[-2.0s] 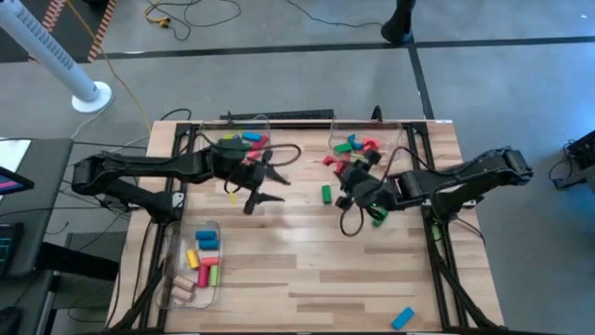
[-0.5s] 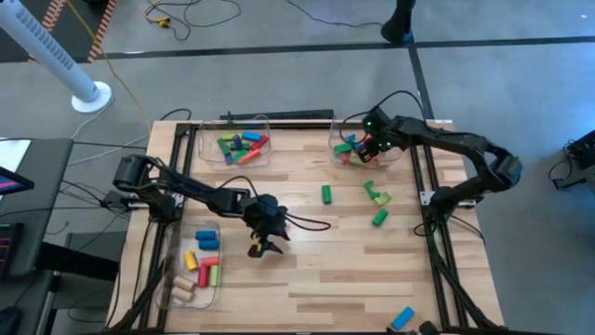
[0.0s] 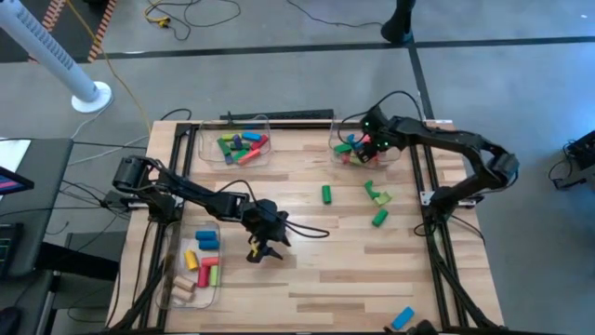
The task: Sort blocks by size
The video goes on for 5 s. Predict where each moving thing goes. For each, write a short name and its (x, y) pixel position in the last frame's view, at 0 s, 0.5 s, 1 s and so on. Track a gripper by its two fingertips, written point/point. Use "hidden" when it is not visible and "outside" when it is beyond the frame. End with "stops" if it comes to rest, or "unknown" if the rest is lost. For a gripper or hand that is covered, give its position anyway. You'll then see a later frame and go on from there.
robot's right gripper: (365, 150)/(376, 143) (363, 152)/(374, 143) (359, 182)/(368, 171) (364, 217)/(370, 204) (374, 223)/(383, 210) (374, 203)/(385, 192) (372, 195)/(383, 184) (380, 195)/(392, 185) (385, 209)/(395, 197) (388, 217)/(397, 205) (372, 250)/(378, 236)

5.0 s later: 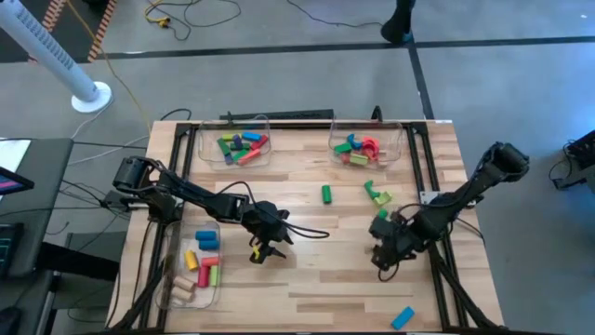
robot's right gripper: (372, 250)/(378, 236) (383, 267)/(389, 254) (385, 279)/(391, 266) (382, 250)/(393, 240) (368, 225)/(381, 218) (372, 222)/(386, 218) (374, 227)/(388, 222) (373, 245)/(385, 239) (388, 301)/(395, 291) (410, 315)/(419, 304) (401, 333)/(410, 326)

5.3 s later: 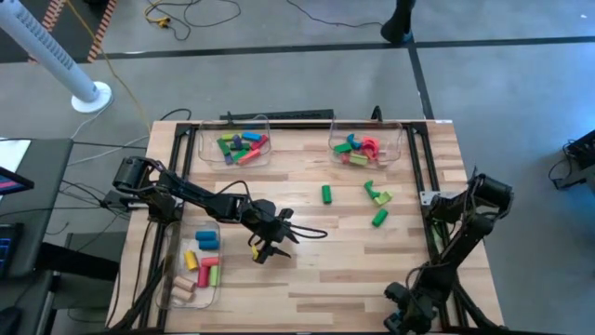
blue rectangular block: hidden (393, 320) (390, 319) (386, 308) (379, 285) hidden hidden hidden hidden hidden hidden
robot's right gripper: (393, 330)/(402, 321) (376, 313)/(385, 304) (380, 306)/(389, 296) (378, 297)/(383, 291) (371, 274)/(374, 268) (365, 250)/(368, 243) (359, 247)/(361, 239) (369, 258)/(373, 243) (372, 256)/(375, 243) (368, 259)/(370, 249) (362, 261)/(364, 253)

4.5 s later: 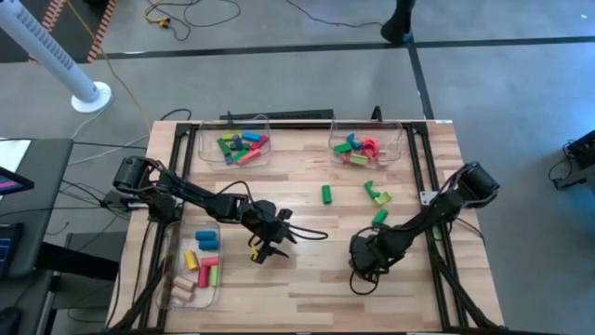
blue rectangular block: hidden hidden (337, 257) (316, 259) (304, 257) (300, 258) (301, 259) (299, 258) (290, 224) (272, 174) (256, 159)
robot's left gripper: (296, 245)/(289, 257) (298, 240)/(292, 252) (302, 242)/(295, 254) (304, 251)/(295, 262) (304, 253)/(297, 262) (302, 258)/(299, 262) (303, 259)/(299, 263) (300, 260)/(298, 262) (296, 238)/(294, 240) (257, 144)/(258, 148) (231, 132)/(233, 134)
robot's right gripper: (368, 259)/(370, 249) (362, 261)/(364, 253) (344, 265)/(346, 257) (319, 266)/(319, 257) (306, 263)/(306, 254) (306, 263)/(306, 255) (307, 263)/(307, 254) (309, 262)/(309, 251) (318, 256)/(318, 241) (328, 255)/(328, 239) (330, 254)/(331, 238)

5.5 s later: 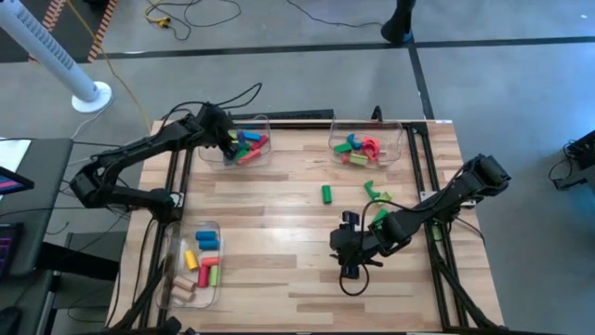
robot's left gripper: (228, 134)/(233, 139) (231, 134)/(237, 141) (260, 163)/(262, 172) (268, 193)/(266, 203) stops
robot's right gripper: (330, 255)/(331, 238) (329, 249)/(332, 232) (322, 217)/(331, 205) (322, 206)/(332, 198) (324, 202)/(335, 195) (325, 199)/(333, 193) (329, 200)/(332, 197) (335, 205)/(337, 198) (337, 206)/(335, 192) (340, 195)/(335, 183) (334, 197)/(328, 186)

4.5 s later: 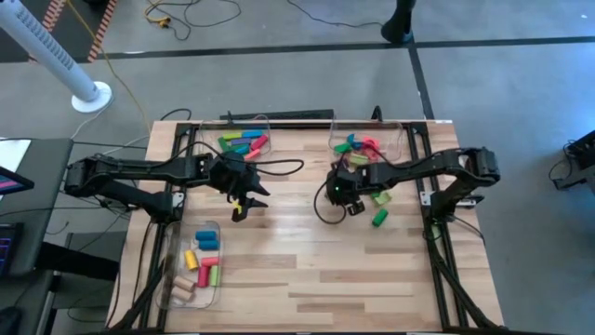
robot's left gripper: (269, 197)/(268, 206) (270, 196)/(269, 205) (270, 196)/(268, 206) (270, 197)/(268, 207) (270, 202)/(268, 212) (269, 203)/(267, 213) (270, 204)/(267, 214) (276, 217)/(270, 226) (282, 223)/(276, 232) (287, 225)/(282, 233) (292, 229)/(287, 236)
robot's right gripper: (340, 195)/(335, 183) (334, 197)/(328, 186) (335, 191)/(331, 183) (324, 197)/(322, 191) (326, 199)/(324, 190) (325, 201)/(324, 192) (317, 203)/(316, 194) (301, 220)/(299, 211) (289, 232)/(287, 223) stops

